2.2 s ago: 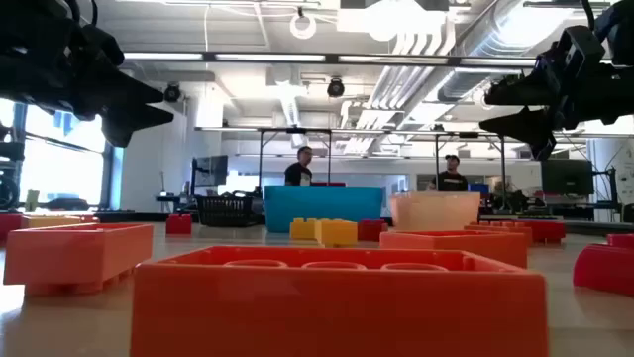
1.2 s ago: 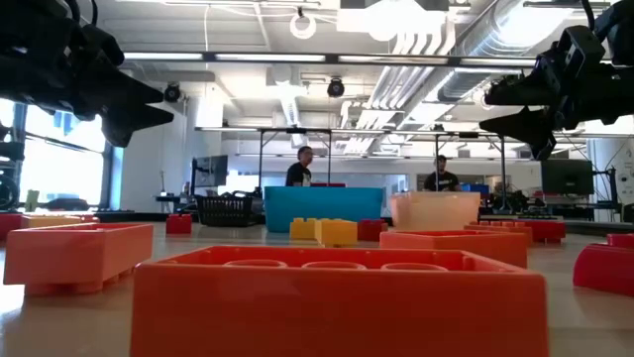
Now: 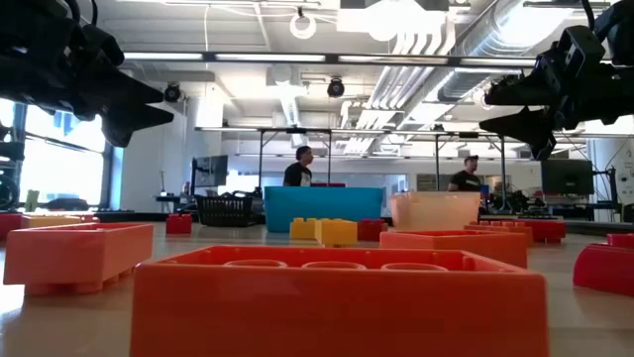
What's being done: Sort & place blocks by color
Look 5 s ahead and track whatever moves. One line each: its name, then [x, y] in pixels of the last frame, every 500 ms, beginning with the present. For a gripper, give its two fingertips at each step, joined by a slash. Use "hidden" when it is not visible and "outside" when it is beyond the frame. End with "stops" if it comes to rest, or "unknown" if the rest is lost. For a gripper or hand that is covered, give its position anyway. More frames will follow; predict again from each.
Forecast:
robot's right gripper: [484, 105]/[480, 126] [484, 105]/[480, 126] [484, 105]/[480, 126] [484, 104]/[480, 127] [482, 103]/[480, 129] [481, 50]/[480, 76] [487, 11]/[493, 31] [498, 100]/[512, 109] [502, 141]/[519, 148] [516, 189]/[530, 189] [520, 225]/[533, 220]

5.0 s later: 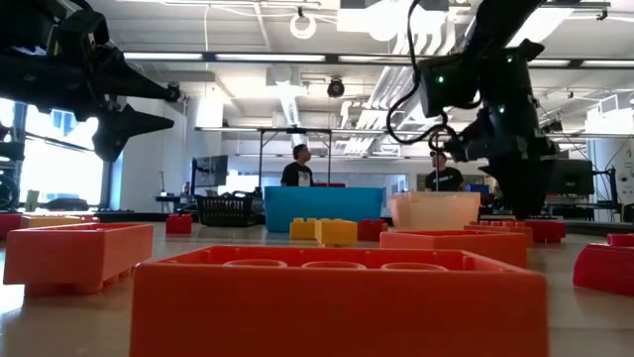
red brick: [540, 231] [540, 231] [499, 207] [456, 180] [420, 159] [432, 170] [442, 194] hidden hidden hidden hidden
robot's left gripper: [174, 124]/[173, 99] [174, 124]/[173, 99] [174, 125]/[172, 100] [174, 124]/[172, 101] [175, 122]/[171, 103] [174, 125]/[172, 100] [173, 123]/[173, 95] [167, 109]/[167, 82] [145, 107]/[151, 83] [145, 88]/[154, 68] [122, 113]/[134, 104]
robot's right gripper: [520, 223]/[533, 218] [515, 243]/[528, 234] [518, 241]/[526, 239] [444, 200]/[453, 200] [403, 156]/[414, 156] [419, 174]/[429, 174] [427, 194]/[437, 194] [423, 193]/[438, 193] [401, 169]/[415, 170] [385, 143]/[398, 145] [385, 142]/[398, 144]

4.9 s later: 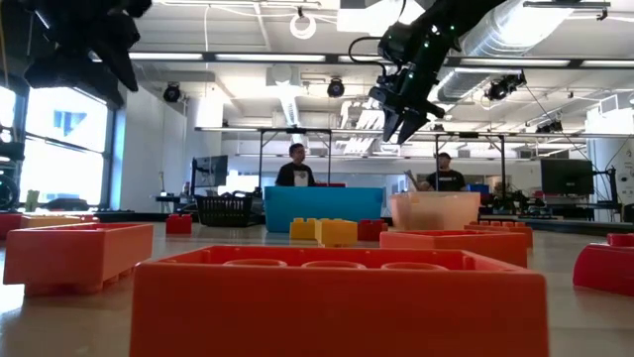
orange brick: [73, 228] [73, 228] [73, 228] [73, 228] [73, 228] [73, 228] [73, 228] [88, 224] [143, 201] [223, 162] [225, 169]
robot's left gripper: [123, 107]/[135, 97] [120, 139]/[132, 135] [111, 152]/[129, 147] [79, 173]/[110, 174] [66, 194]/[97, 201] [67, 210]/[98, 218] [57, 231]/[84, 243] [73, 229]/[85, 234] [165, 199]/[176, 197] [229, 161]/[238, 156] [226, 162]/[235, 159]
robot's right gripper: [385, 142]/[397, 144] [385, 142]/[398, 144] [389, 144]/[400, 145] [389, 144]/[401, 146] [387, 144]/[399, 146] [386, 143]/[397, 145] [386, 144]/[397, 146] [388, 144]/[398, 146] [387, 144]/[398, 146] [377, 140]/[389, 144] [365, 133]/[378, 139]

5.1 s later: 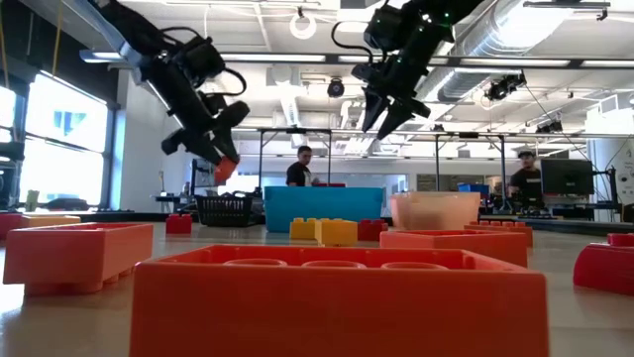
orange brick: [225, 171] [227, 182] [230, 190] [230, 206] [228, 213] stops
robot's left gripper: [225, 168]/[234, 165] [230, 177]/[239, 174] [228, 177]/[241, 174] [230, 175]/[243, 171] [240, 157]/[251, 151] [254, 134]/[263, 122] [261, 132]/[271, 117] [262, 131]/[273, 114] stops
robot's right gripper: [364, 132]/[377, 139] [363, 132]/[377, 139] [361, 131]/[375, 138] [352, 124]/[367, 133] [346, 108]/[361, 122] [373, 96]/[389, 114] [452, 79]/[466, 100] [611, 1]/[612, 46] outside outside outside

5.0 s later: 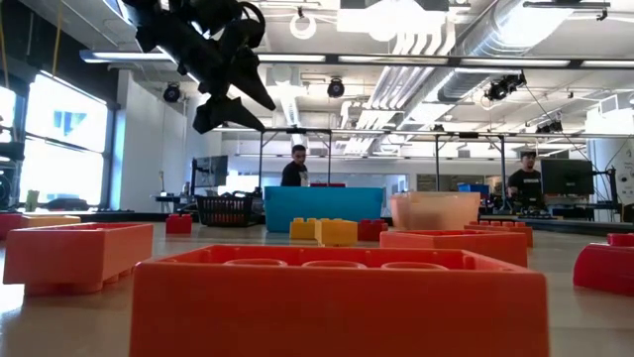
yellow brick: hidden hidden hidden hidden [600, 127] [478, 129] [356, 132] [343, 161] [343, 180] hidden hidden
robot's left gripper: [264, 128]/[274, 111] [265, 127]/[274, 109] [265, 127]/[274, 110] [266, 126]/[273, 110] [261, 130]/[265, 117] [250, 139]/[254, 126] [231, 154]/[238, 146] [219, 160]/[232, 151] [161, 174]/[181, 169] [161, 174]/[183, 169] [167, 193]/[193, 189]
robot's right gripper: outside outside outside outside [545, 149]/[576, 153] [395, 111]/[408, 112] [338, 136]/[345, 137] [323, 152]/[329, 154] [338, 195]/[343, 195] [331, 195]/[335, 196] [328, 192]/[332, 192]

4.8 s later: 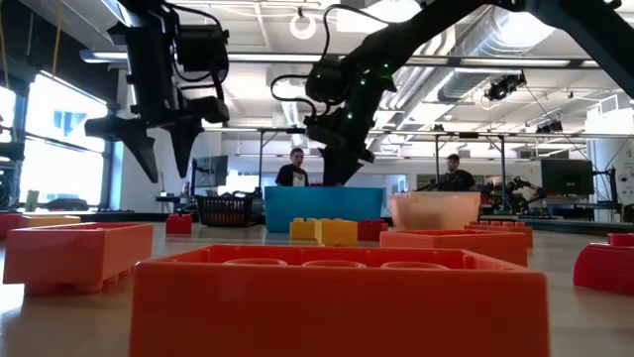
red brick: [178, 224] [178, 223] [175, 218] [180, 221] [190, 212] [208, 173] [214, 146] [216, 134] [218, 123] [226, 115] [238, 111]
robot's left gripper: [157, 182]/[182, 178] [169, 207]/[196, 204] [161, 227]/[189, 227] [163, 234]/[186, 235] [181, 221]/[188, 221] [197, 182]/[201, 178] [199, 150]/[199, 143] [193, 138]/[190, 131] [201, 135]/[198, 128] [203, 139]/[200, 132] [216, 132]/[214, 126]
robot's right gripper: [326, 192]/[330, 193] [328, 193]/[334, 192] [326, 192]/[331, 191] [325, 191]/[330, 190] [319, 188]/[326, 192] [289, 156]/[297, 171] [243, 108]/[248, 126] [233, 104]/[239, 118] [230, 97]/[236, 113] stops

